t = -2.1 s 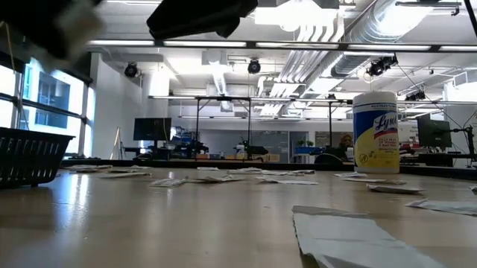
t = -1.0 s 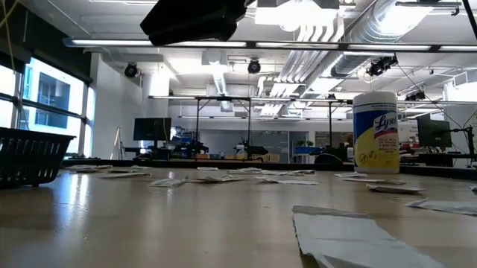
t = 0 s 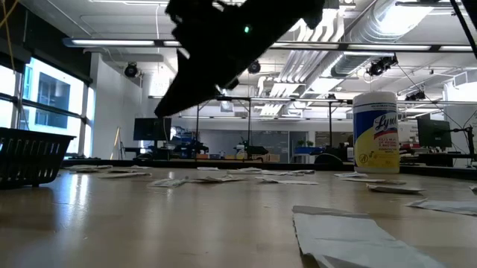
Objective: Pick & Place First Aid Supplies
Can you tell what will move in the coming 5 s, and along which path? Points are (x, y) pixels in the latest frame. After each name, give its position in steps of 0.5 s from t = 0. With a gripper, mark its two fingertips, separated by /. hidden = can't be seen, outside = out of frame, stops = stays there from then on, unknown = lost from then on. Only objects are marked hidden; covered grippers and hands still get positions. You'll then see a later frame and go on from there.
white wrapped bandage: (168, 182) (168, 182) (168, 182) (171, 182) (162, 180) (173, 177) (173, 140) (183, 69) (188, 38) (187, 30) (180, 38)
robot's left gripper: outside outside outside outside outside outside outside (103, 13)/(93, 4) (160, 36)/(163, 22) (182, 47)/(181, 21) (188, 50)/(190, 35)
robot's right gripper: (159, 114)/(167, 113) (169, 132)/(177, 133) (173, 166)/(182, 165) (180, 174)/(189, 173) (175, 184)/(185, 182) (181, 184)/(185, 183) (172, 153)/(172, 153) (188, 60)/(188, 60) (187, 32)/(187, 32) (184, 28)/(184, 28) (177, 24)/(177, 24)

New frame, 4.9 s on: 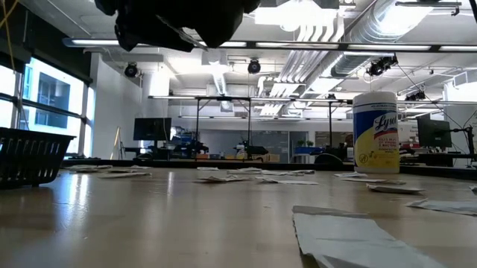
white wrapped bandage: (183, 34) (168, 55) hidden hidden hidden hidden hidden hidden hidden hidden hidden
white wrapped bandage: (219, 179) (219, 179) (219, 179) (219, 179) (219, 179) (219, 179) (219, 179) (220, 179) (218, 173) (207, 138) (195, 104)
robot's left gripper: (190, 46)/(193, 25) (177, 64)/(177, 63) outside outside outside outside outside outside (7, 64)/outside (44, 47)/(23, 48) (112, 54)/(100, 57)
robot's right gripper: (176, 23)/(176, 23) (174, 23)/(175, 23) outside (190, 23)/(201, 17) (196, 27)/(206, 21) (209, 57)/(215, 49) (206, 142)/(211, 140) (203, 171)/(206, 168) (210, 182)/(213, 177) (212, 178)/(212, 178) (186, 63)/(186, 63)

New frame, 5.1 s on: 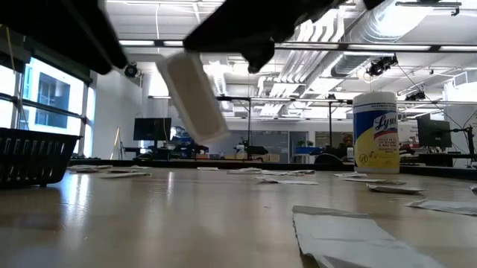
white wrapped bandage: (193, 98) (186, 74) (176, 70) hidden hidden hidden hidden hidden hidden hidden hidden
white wrapped bandage: (353, 240) (353, 240) (353, 240) (353, 240) (353, 240) (353, 240) (353, 240) (353, 240) (353, 241) (268, 207) (241, 195)
robot's left gripper: (126, 66)/(112, 72) (182, 90)/(173, 93) (197, 71)/(197, 70) (112, 11)/(111, 11) outside outside outside outside outside outside outside
robot's right gripper: (185, 43)/(185, 44) (179, 4)/(179, 4) (180, 11)/(180, 11) outside/(184, 5) (184, 3)/(188, 15) (181, 5)/(187, 16) outside/(196, 12) (278, 143)/(262, 147) (305, 208)/(285, 200) (260, 199)/(255, 188) (247, 168)/(251, 167)

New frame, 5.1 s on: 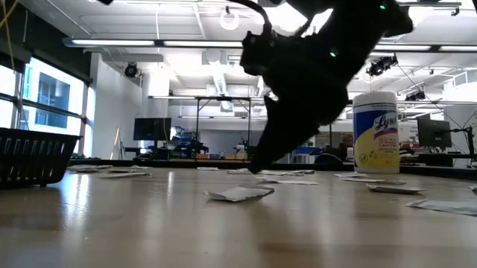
white wrapped bandage: (239, 194) (239, 194) (239, 189) (238, 185) (227, 136) (235, 102) (247, 95) (226, 97) (188, 78) (151, 60) hidden
robot's left gripper: (110, 2)/outside (108, 21)/(97, 15) (114, 15)/(105, 8) (135, 15)/(133, 11) (153, 103)/(162, 101) (201, 121)/(210, 103) (217, 109)/(226, 85) (218, 109)/(228, 86) (226, 106)/(230, 99) (159, 54)/(159, 54) outside
robot's right gripper: (252, 171)/(256, 168) (251, 188)/(255, 184) (256, 193)/(257, 192) (242, 170)/(242, 170) (230, 105)/(230, 105) (232, 69)/(232, 69) (232, 70)/(232, 70) (233, 69)/(233, 69) (227, 73)/(227, 73) (235, 26)/(239, 24) (234, 38)/(241, 35)

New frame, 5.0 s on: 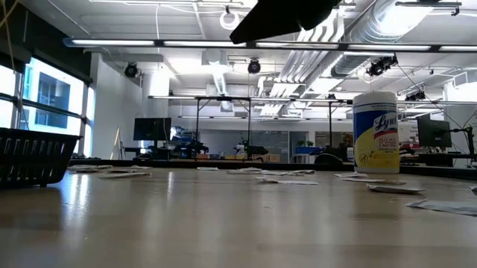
white wrapped bandage: (287, 182) (287, 182) (287, 182) (287, 182) (286, 182) (284, 181) (281, 181) (274, 183) (267, 184) (265, 185) (233, 185)
robot's left gripper: outside outside outside outside (61, 55)/(61, 55) (68, 21)/(68, 21) (73, 16)/(72, 16) (70, 20)/(70, 20) (61, 54)/(61, 54) (61, 53)/(61, 53) (59, 60)/(59, 60)
robot's right gripper: (234, 38)/(241, 35) (232, 41)/(239, 39) (231, 55)/(236, 54) (302, 85)/(302, 89) (252, 147)/(262, 148) (253, 159)/(265, 159) (252, 176)/(263, 175) (239, 183)/(248, 181) (229, 154)/(236, 152) (243, 180)/(252, 178) (203, 153)/(207, 151)

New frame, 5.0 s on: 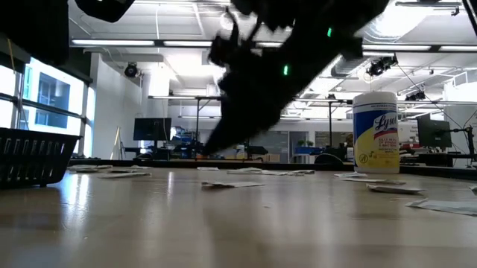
white wrapped bandage: (233, 185) (233, 185) (232, 182) (235, 180) (236, 156) (223, 92) (192, 37) (179, 26) (121, 16) hidden hidden
robot's left gripper: (59, 60)/(59, 60) (59, 62)/(59, 62) (53, 66)/(52, 66) (60, 127)/(60, 127) (82, 123)/(81, 123) (140, 67)/(137, 66) (177, 58)/(159, 50) (185, 21)/(175, 13) (151, 13)/(151, 13) outside outside
robot's right gripper: (203, 153)/(207, 151) (201, 160)/(209, 156) (203, 186)/(210, 181) (214, 191)/(214, 190) (205, 125)/(205, 125) (197, 35)/(197, 35) outside outside outside outside outside/(185, 9)

